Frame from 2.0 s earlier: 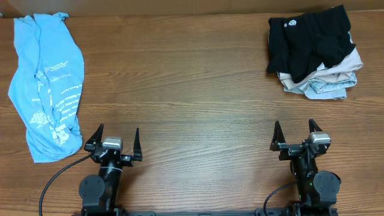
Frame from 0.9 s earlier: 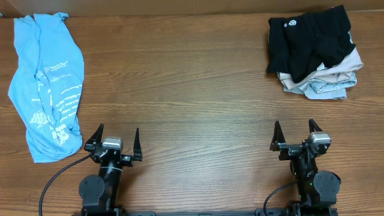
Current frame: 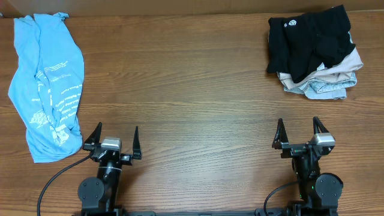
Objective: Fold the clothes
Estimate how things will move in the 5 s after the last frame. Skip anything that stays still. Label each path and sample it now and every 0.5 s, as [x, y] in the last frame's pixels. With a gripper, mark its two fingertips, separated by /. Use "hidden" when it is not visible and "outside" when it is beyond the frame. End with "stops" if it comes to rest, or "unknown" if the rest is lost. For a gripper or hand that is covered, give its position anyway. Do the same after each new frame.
robot's left gripper: [101, 125]/[134, 128] [90, 119]/[127, 122] [80, 86]/[119, 87] [98, 76]/[130, 75] [84, 99]/[115, 93] [64, 118]/[92, 106] [59, 109]/[82, 102] [58, 103]/[81, 99] [60, 101]/[81, 98] [63, 103]/[81, 100] [72, 107]/[79, 106]
robot's right gripper: [280, 119]/[314, 117] [283, 118]/[320, 112] [283, 100]/[320, 94] [262, 88]/[289, 87] [251, 96]/[272, 95] [252, 98]/[272, 98] [255, 98]/[270, 98] stops

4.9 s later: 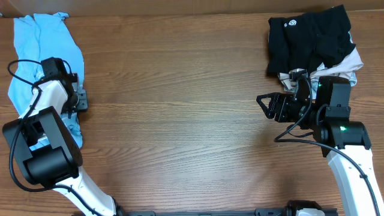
light blue printed t-shirt: [48, 87] [61, 84] [143, 78] [186, 75] [198, 74] stops
robot's left gripper: [70, 107]/[81, 106] [87, 100]/[87, 100] [182, 65]/[182, 65] [214, 48]/[239, 58] [141, 59]/[167, 59] [108, 45]/[136, 42] [118, 53]/[140, 48] [123, 48]/[140, 43] [128, 54]/[143, 49] [129, 46]/[136, 43] [133, 43]/[141, 41]
robot's right gripper: [257, 99]/[271, 99] [257, 98]/[271, 99] [257, 98]/[271, 99] [257, 99]/[271, 100] [251, 112]/[264, 117] [248, 117]/[262, 123] [248, 117]/[262, 123] [248, 116]/[262, 122] [248, 114]/[262, 120] stops

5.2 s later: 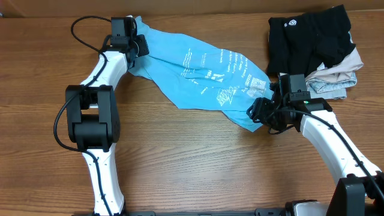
light blue printed t-shirt: [199, 74] [199, 74] [199, 74] [199, 74] [197, 74] [197, 74] [197, 74] [191, 74] [173, 73] [177, 84] [191, 92]
robot's left gripper: [133, 44]/[142, 41] [132, 44]/[140, 41] [137, 46]/[137, 46] [129, 47]/[129, 47] [116, 59]/[116, 59] [112, 61]/[112, 61] [111, 60]/[112, 60] [111, 59]/[111, 59] [79, 46]/[79, 46] [63, 47]/[63, 47] [51, 48]/[52, 48]
robot's right gripper: [248, 113]/[261, 119] [247, 112]/[261, 118] [248, 112]/[261, 118] [248, 114]/[262, 120] [247, 122]/[261, 128] [250, 128]/[262, 133] [249, 122]/[260, 128] [245, 128]/[246, 128] [266, 104]/[266, 104] [287, 95]/[287, 95] [328, 95]/[328, 95]

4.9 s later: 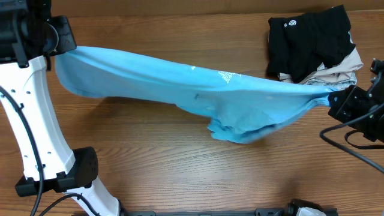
light blue printed t-shirt: [191, 91] [190, 97] [191, 98] [192, 100] [193, 101] [193, 101] [193, 101] [193, 100] [189, 95] [184, 87] [204, 97]
robot's left gripper: [54, 47]/[54, 47] [71, 48]/[71, 48] [106, 57]/[106, 57] [112, 50]/[113, 50] [112, 51]/[113, 51] [111, 52]/[114, 52] [111, 53]/[114, 52] [113, 55]/[113, 55] [89, 38]/[89, 38] [42, 15]/[43, 14] [64, 29]/[82, 26]
robot's right gripper: [328, 96]/[328, 96] [313, 79]/[313, 79] [280, 76]/[280, 76] [265, 71]/[277, 76] [228, 102]/[248, 106] [226, 117]/[243, 120] [230, 115]/[236, 116] [236, 111]/[236, 111] [260, 57]/[260, 57] [294, 32]/[294, 32] [294, 33]/[294, 33]

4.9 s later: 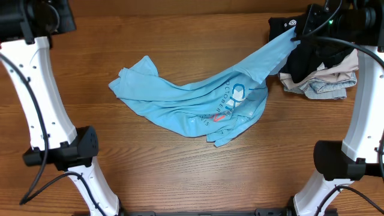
light blue printed t-shirt: [204, 97] [204, 97] [204, 97] [204, 97] [201, 92] [192, 71] [175, 63] [188, 91] [183, 110] [185, 113] [187, 114]
robot's left gripper: [58, 26]/[65, 24] [98, 44]/[125, 41] [121, 66]/[143, 64] [128, 66]/[133, 66] [125, 63]/[125, 63] [73, 8]/[73, 8] [23, 0]/outside outside [21, 40]/[22, 40] [72, 56]/[73, 56] [78, 65]/[103, 60]
robot's right gripper: [295, 33]/[295, 33] [296, 33]/[296, 33] [296, 33]/[296, 33] [296, 33]/[296, 33] [296, 33]/[296, 33] [298, 32]/[298, 32] [330, 31]/[330, 31] [379, 76]/[380, 76] [342, 60]/[342, 60] [304, 57]/[304, 57] [296, 63]/[296, 63]

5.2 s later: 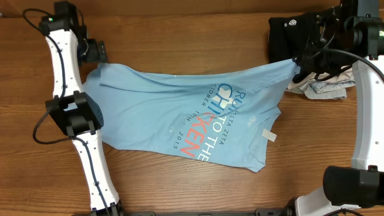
robot's left gripper: [77, 63]/[103, 57] [71, 49]/[100, 42] [79, 77]/[106, 72] [93, 80]/[114, 78] [104, 81]/[115, 80] [108, 70]/[108, 70] [104, 53]/[104, 53] [101, 75]/[104, 75] [86, 76]/[111, 71] [103, 83]/[121, 79] [108, 78]/[125, 74]

